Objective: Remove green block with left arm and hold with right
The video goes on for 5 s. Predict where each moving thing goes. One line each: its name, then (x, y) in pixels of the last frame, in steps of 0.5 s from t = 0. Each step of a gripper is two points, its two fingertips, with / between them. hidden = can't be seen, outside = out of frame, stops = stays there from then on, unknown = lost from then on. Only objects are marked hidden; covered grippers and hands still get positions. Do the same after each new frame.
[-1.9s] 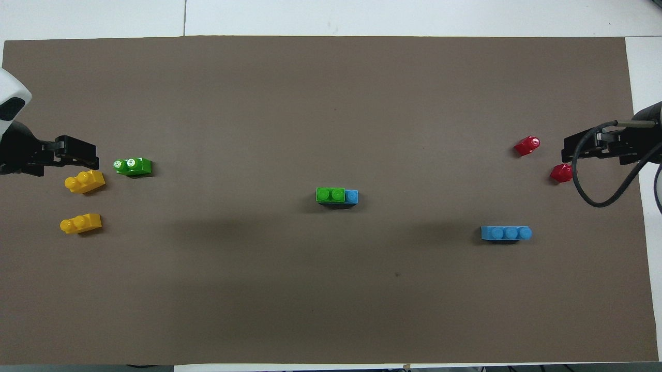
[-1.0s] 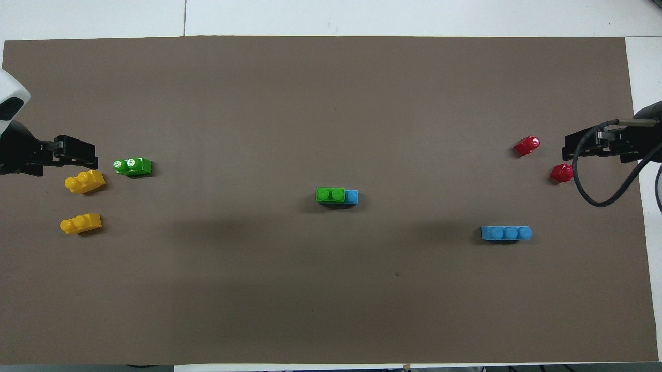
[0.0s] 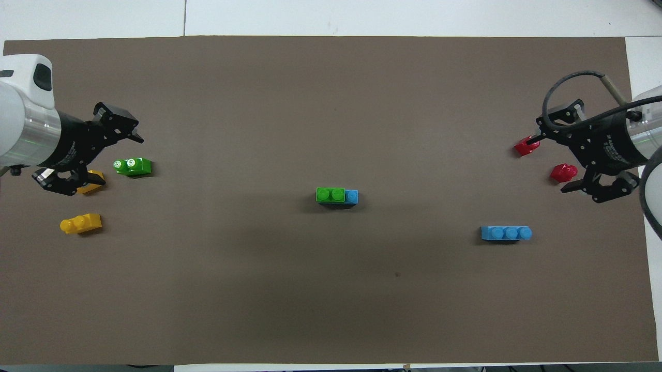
robot's left gripper: (137, 138)/(101, 177) (176, 142)/(153, 189) (219, 140)/(212, 186) (264, 140)/(263, 183) (287, 157)/(289, 196) (300, 164)/(304, 202) (308, 168)/(313, 206) (314, 169)/(320, 207) (318, 177)/(323, 214) (321, 182)/(325, 219) (323, 183)/(328, 220)
robot's right gripper: (563, 186)/(531, 142) (489, 200)/(474, 152) (443, 197)/(439, 151) (412, 198)/(412, 155) (393, 206)/(392, 164) (385, 208)/(383, 168) (375, 212)/(373, 173) (369, 213)/(367, 175) (359, 213)/(358, 177) (353, 214)/(352, 178) (350, 214)/(349, 180)

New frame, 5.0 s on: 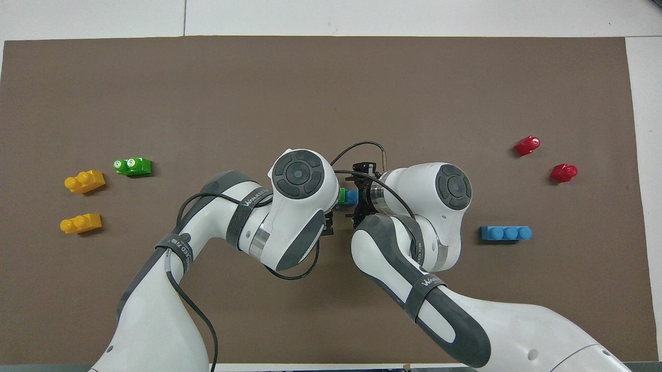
green block: (331, 194) (331, 194) (330, 192) (329, 191) (326, 184) (306, 186) (240, 208) (159, 237) (112, 227) (125, 213) (134, 214)
long blue block: (337, 197) (337, 196) (337, 193) (337, 193) (337, 191) (337, 191) (345, 183) (407, 158) (471, 159) (480, 167) (485, 170)
robot's left gripper: (323, 183)/(328, 220) (324, 182)/(328, 219) (324, 185)/(327, 213) (324, 184)/(326, 201) (318, 178)/(320, 192) (302, 178)/(301, 193) (237, 193)/(231, 209) (154, 225)/(142, 238) (114, 216)/(98, 222) (128, 202)/(114, 206) (137, 204)/(123, 208)
robot's right gripper: (350, 214)/(349, 180) (347, 202)/(347, 189) (346, 200)/(346, 187) (345, 199)/(345, 186) (345, 197)/(346, 184) (345, 197)/(346, 184) (351, 192)/(351, 179) (417, 162)/(416, 148) (479, 167)/(477, 154) (488, 174)/(486, 161) (490, 176)/(488, 163)

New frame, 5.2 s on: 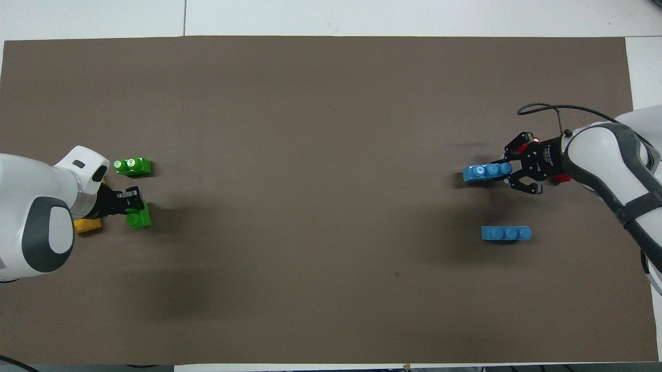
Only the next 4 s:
robot's left gripper: (139, 204)/(126, 209) (142, 207)/(129, 211) (149, 206)/(123, 212) (134, 190)/(94, 199) (105, 180)/(61, 189) (78, 170)/(26, 178) (81, 156)/(30, 164) (75, 169)/(24, 180) (81, 166)/(29, 175)
robot's right gripper: (496, 178)/(493, 165) (499, 177)/(497, 164) (497, 179)/(495, 166) (495, 179)/(494, 166) (497, 183)/(493, 159) (514, 179)/(507, 139) (547, 160)/(533, 116) (594, 155)/(552, 131) (620, 165)/(568, 157)

